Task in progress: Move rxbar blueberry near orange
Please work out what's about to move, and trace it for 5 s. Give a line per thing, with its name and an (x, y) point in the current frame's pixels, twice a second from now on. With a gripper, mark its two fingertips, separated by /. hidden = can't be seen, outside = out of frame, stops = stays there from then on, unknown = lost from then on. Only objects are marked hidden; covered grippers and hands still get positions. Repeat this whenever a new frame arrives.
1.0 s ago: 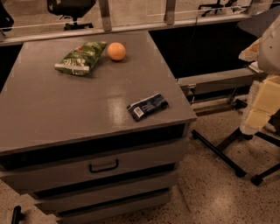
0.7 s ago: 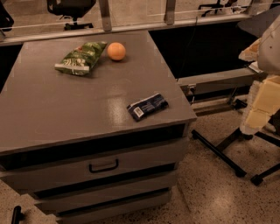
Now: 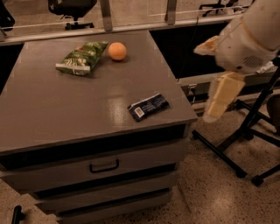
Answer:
dark blue snack bar: (147, 107) (147, 107) (147, 107) (148, 106) (148, 105) (151, 102) (154, 98) (156, 73) (157, 60) stops
yellow two-finger robot gripper: (208, 120)/(195, 51) (169, 121)/(149, 67) (148, 123)/(127, 79) (146, 121)/(132, 87) (148, 113)/(140, 93) (148, 108)/(143, 94) (150, 104)/(145, 91) (151, 80)/(147, 66) (150, 67)/(148, 52) (150, 67)/(148, 52) (150, 64)/(151, 52)

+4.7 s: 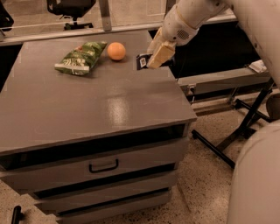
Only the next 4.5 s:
dark blue snack bar: (155, 60) (158, 58) (154, 56) (147, 54) (143, 56) (142, 57) stops
yellow two-finger robot gripper: (149, 67)/(147, 53) (151, 62)/(152, 52) (147, 59)/(150, 50) (140, 57)/(144, 48) (135, 59)/(139, 49) (134, 60)/(138, 50) (133, 60)/(138, 51) (132, 62)/(140, 47) (133, 63)/(150, 38) (141, 61)/(162, 30)

